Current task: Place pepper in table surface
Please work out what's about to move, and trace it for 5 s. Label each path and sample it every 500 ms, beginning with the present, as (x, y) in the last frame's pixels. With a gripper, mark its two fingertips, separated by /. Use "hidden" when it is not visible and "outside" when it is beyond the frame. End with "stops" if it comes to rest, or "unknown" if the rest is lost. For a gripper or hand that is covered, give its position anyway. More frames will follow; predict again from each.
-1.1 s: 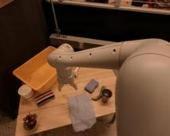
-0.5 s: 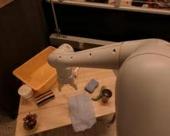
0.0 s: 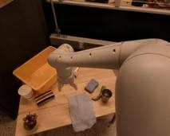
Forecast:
robot's right gripper: (59, 89)/(76, 87) (59, 89)/(76, 87) (60, 89)/(76, 88) (75, 88)/(91, 90) (86, 88)/(101, 91) (88, 87)/(103, 90) (99, 82)/(113, 85) (101, 85)/(114, 89) (96, 89)/(108, 92) (100, 91)/(103, 92) (101, 88)/(102, 88)

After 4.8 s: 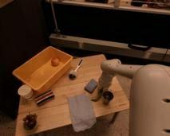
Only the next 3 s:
green pepper: (99, 96) (97, 88) (93, 80) (86, 83) (78, 91) (70, 99) (62, 107)
robot's right gripper: (100, 90)/(101, 90) (99, 83)/(100, 83) (95, 75)/(96, 75) (88, 78)/(89, 78) (71, 90)/(72, 90) (61, 99)/(67, 99) (55, 100)/(71, 99)

